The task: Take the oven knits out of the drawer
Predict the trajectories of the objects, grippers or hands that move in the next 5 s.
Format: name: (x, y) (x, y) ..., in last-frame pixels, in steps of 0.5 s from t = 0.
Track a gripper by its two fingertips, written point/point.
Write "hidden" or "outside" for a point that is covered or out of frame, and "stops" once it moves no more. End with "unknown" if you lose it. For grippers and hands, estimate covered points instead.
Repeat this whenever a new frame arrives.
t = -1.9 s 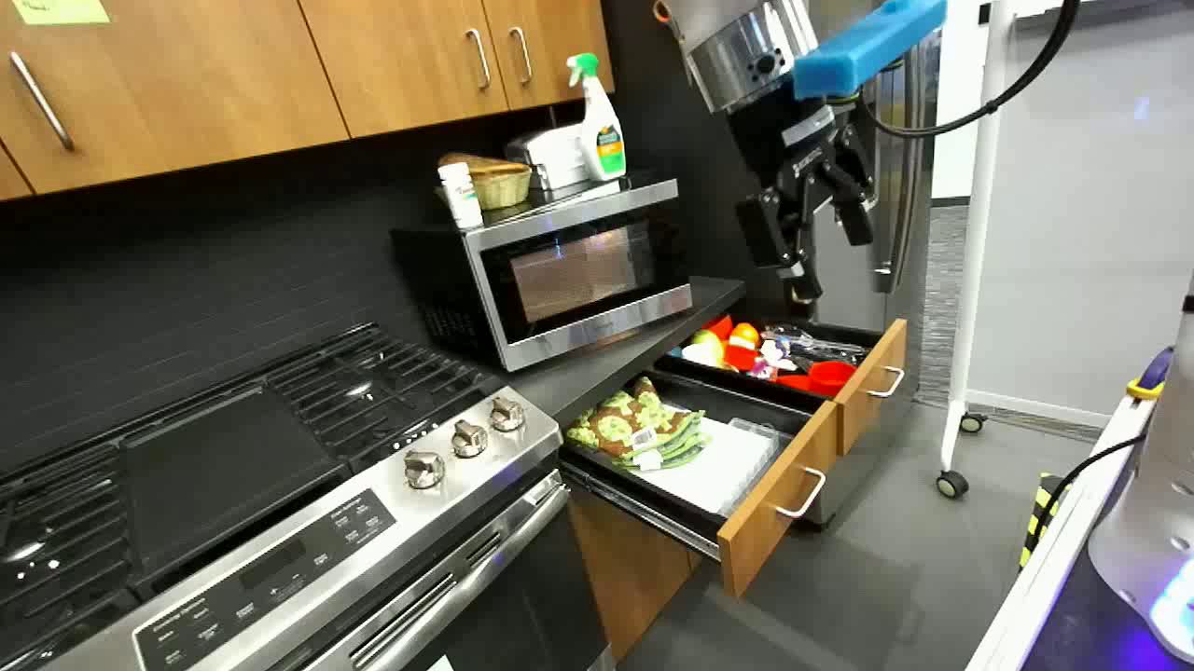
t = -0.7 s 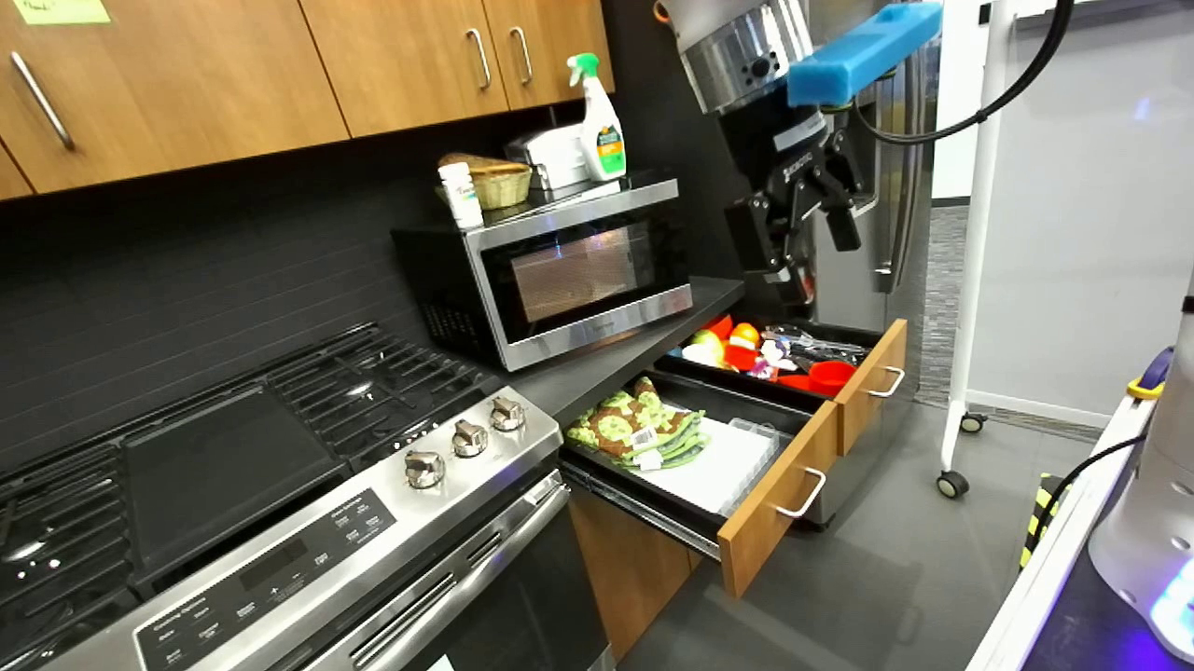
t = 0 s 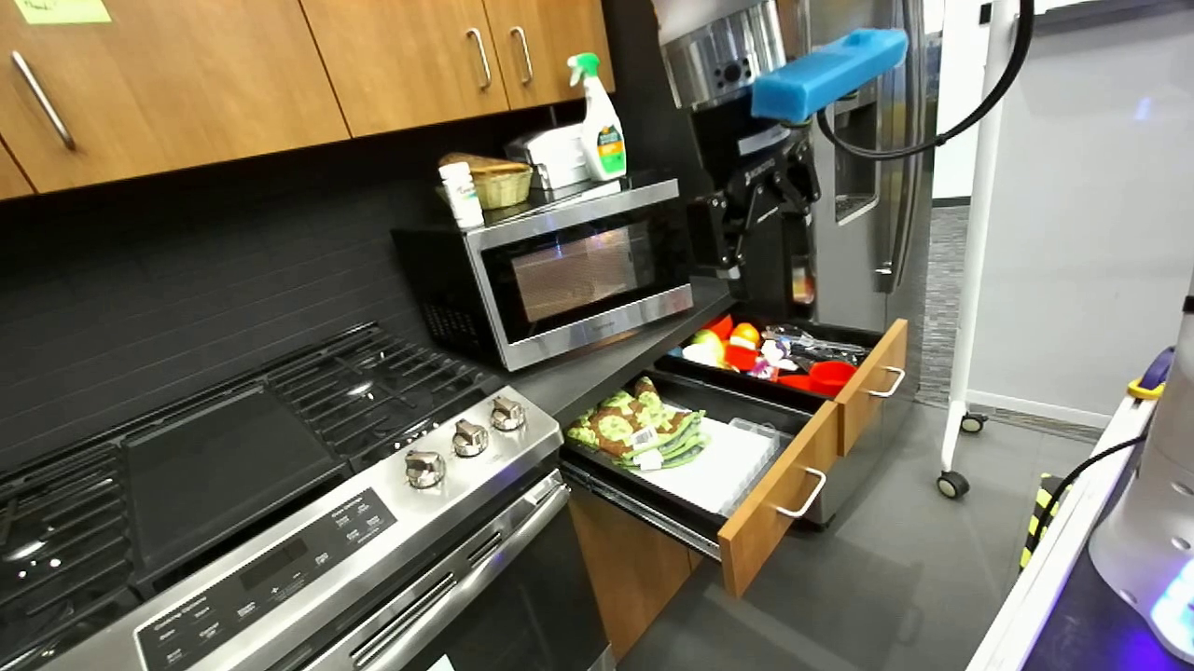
gripper: (798, 256)/(746, 297) (767, 277)/(713, 315) (756, 298)/(695, 335) (744, 311)/(682, 347) (735, 289)/(679, 321) (725, 281)/(674, 312) (720, 285)/(670, 316) (719, 299)/(670, 330) stops

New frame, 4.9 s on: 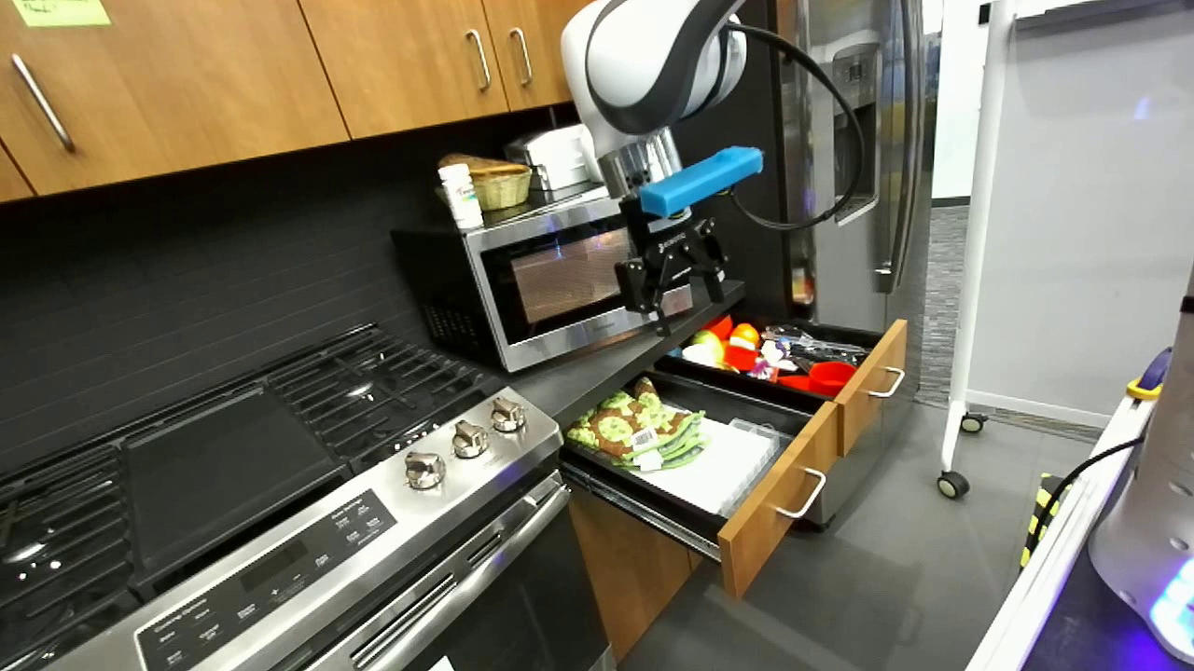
gripper: (717, 303)/(668, 334) (717, 303)/(668, 334) (717, 303)/(668, 334) (717, 303)/(668, 334) (711, 321)/(665, 351) (712, 350)/(667, 378) (707, 408)/(664, 440) (710, 395)/(671, 428) (716, 386)/(677, 417) (727, 379)/(691, 408) (719, 395)/(687, 422)

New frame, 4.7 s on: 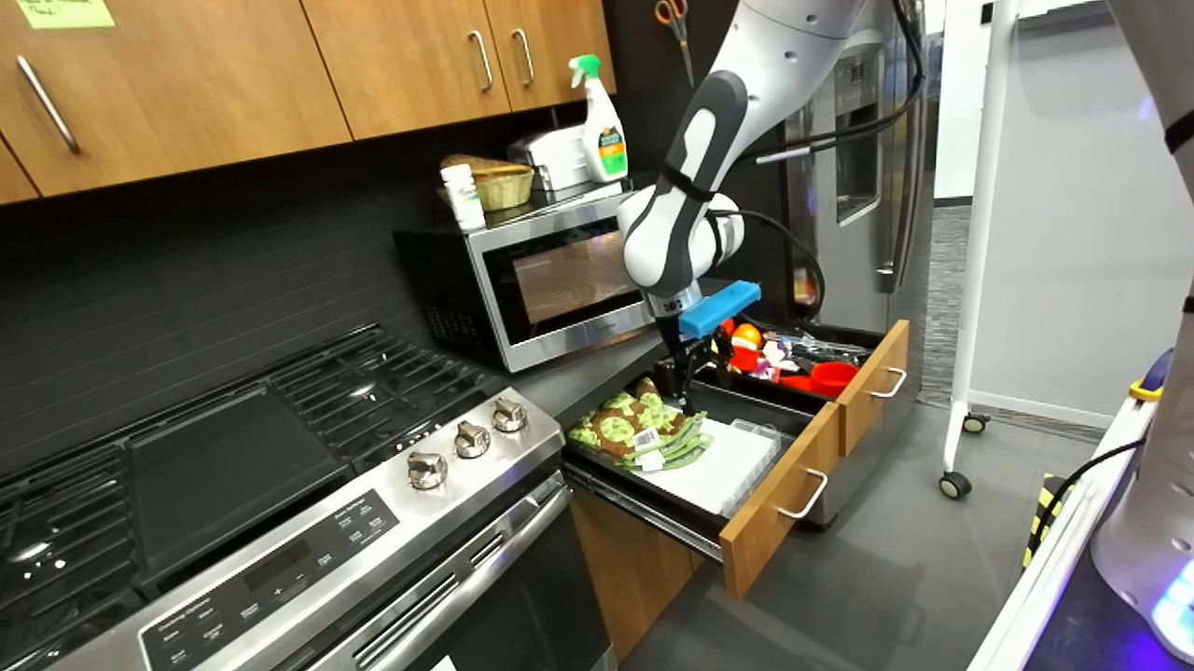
green and brown oven mitt: (631, 431) (631, 431) (631, 431) (631, 432) (632, 434) (632, 434) (632, 433) (632, 427) (632, 416) (632, 409) (629, 401)
gripper: (725, 385)/(691, 412) (716, 408)/(686, 435) (696, 430)/(667, 458) (668, 434)/(639, 464) (664, 432)/(635, 462) (655, 445)/(639, 461) (648, 447)/(642, 453) (645, 443)/(642, 446) (643, 422)/(639, 425) (637, 400)/(633, 403) (629, 388)/(626, 391)

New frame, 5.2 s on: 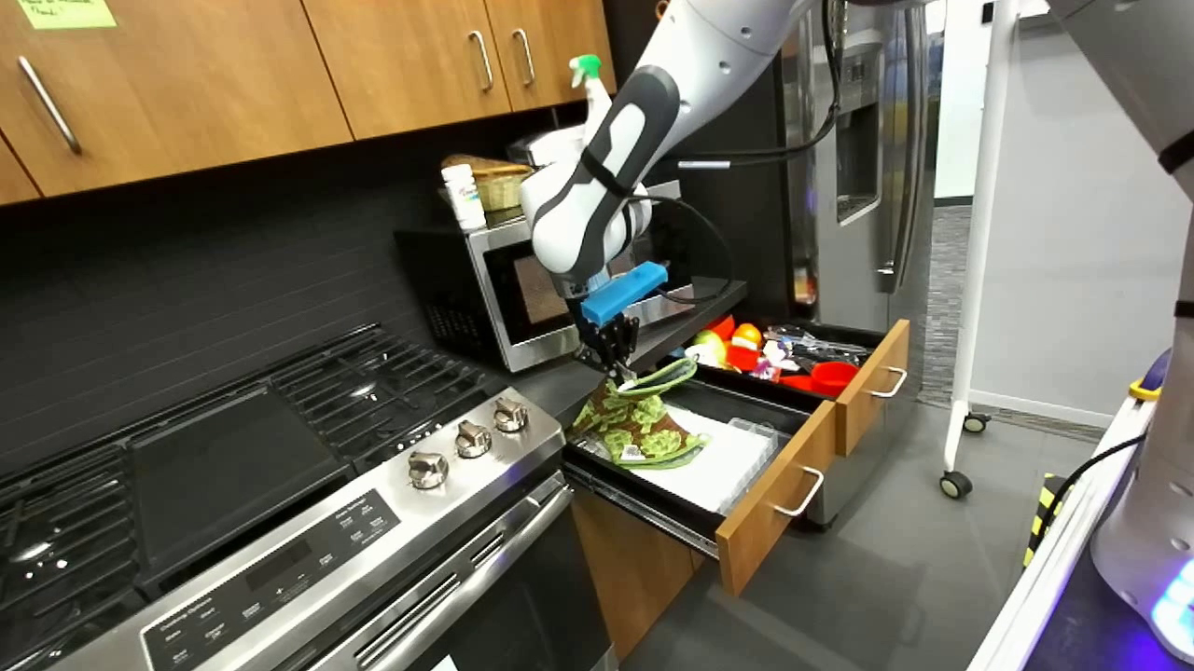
green and brown oven mitt: (627, 397) (631, 389) (633, 383) (632, 381) (624, 380) (612, 375) (600, 366) (587, 359) (575, 357) (564, 351) (549, 349)
gripper: (625, 379)/(621, 382) (628, 360)/(624, 363) (639, 346)/(635, 349) (638, 344)/(634, 348) (627, 345)/(623, 348) (603, 338)/(599, 341) (579, 325)/(574, 328) (560, 307)/(555, 310) (547, 300)/(542, 303) (531, 290)/(526, 293) (519, 277)/(515, 280)

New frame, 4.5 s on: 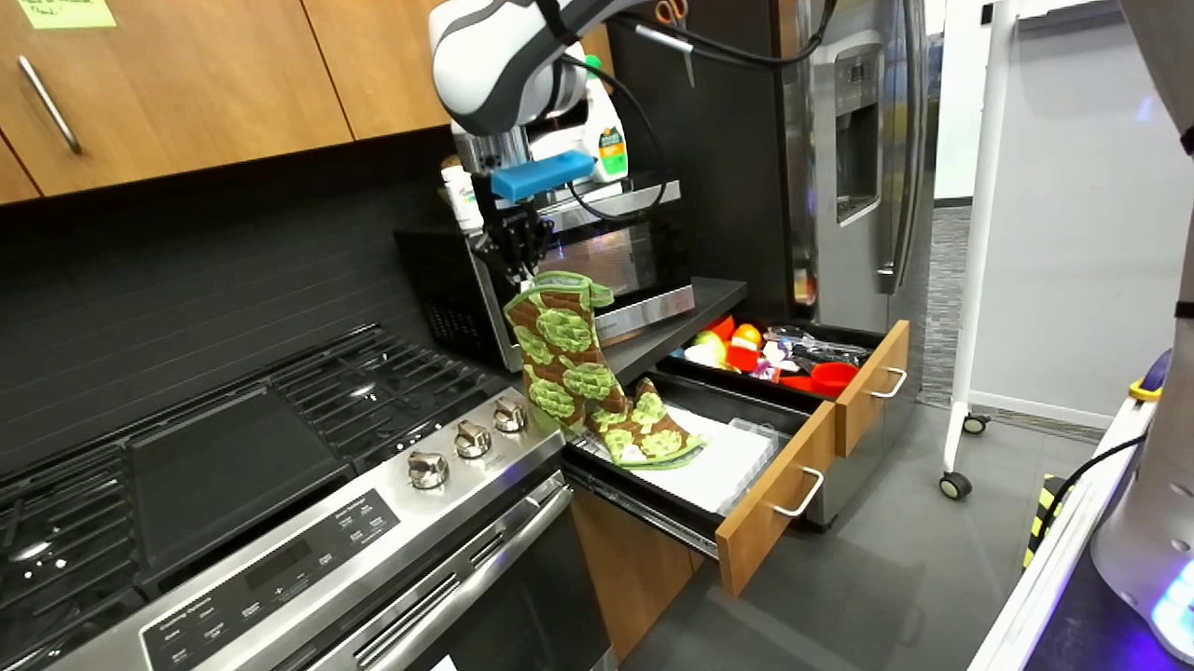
green and brown oven mitt: (563, 350) (548, 349) (533, 348) (519, 349) (508, 357) (498, 361) (490, 357) (485, 360) (488, 373) (531, 401) (598, 435)
gripper: (530, 290)/(525, 292) (519, 276)/(514, 279) (506, 274)/(501, 276) (496, 305)/(491, 307) (476, 320)/(470, 323) (458, 309)/(453, 312) (448, 308)/(443, 311) (437, 316)/(432, 318) (438, 333)/(432, 336) (454, 334)/(427, 349) (469, 314)/(420, 341)

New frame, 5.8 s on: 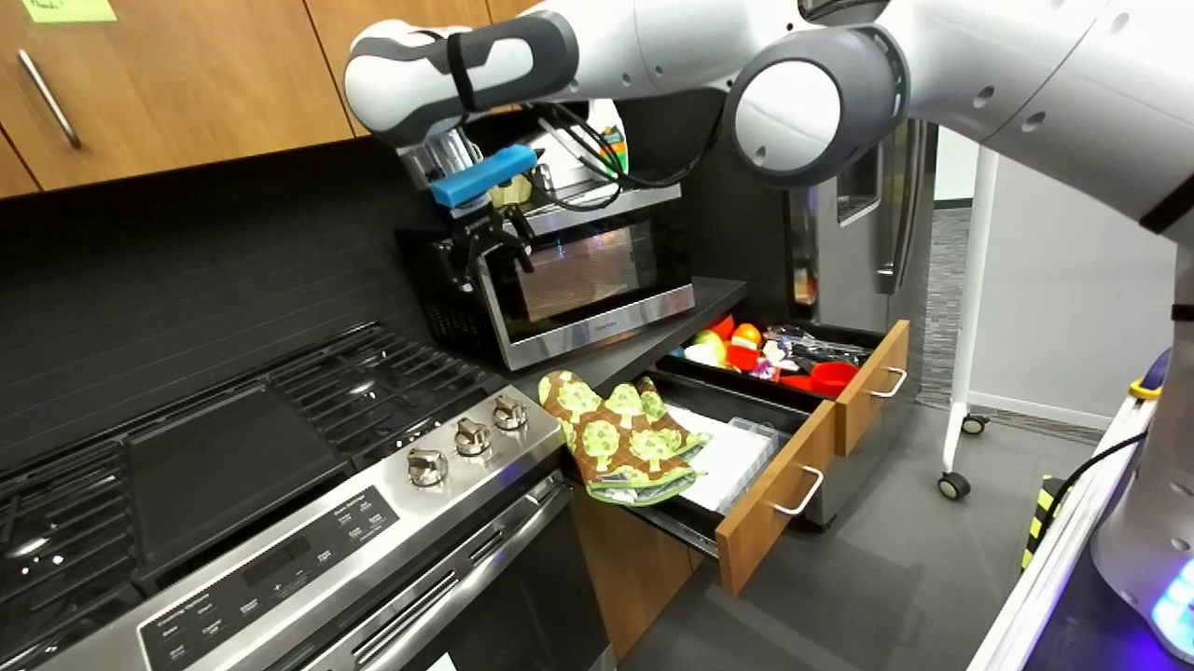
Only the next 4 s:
gripper: (528, 272)/(483, 300) (550, 230)/(504, 257) (566, 203)/(516, 224) (582, 194)/(530, 214) (611, 199)/(561, 222) (639, 205)/(588, 229) (684, 221)/(631, 246) (760, 260)/(710, 288) (810, 283)/(761, 313)

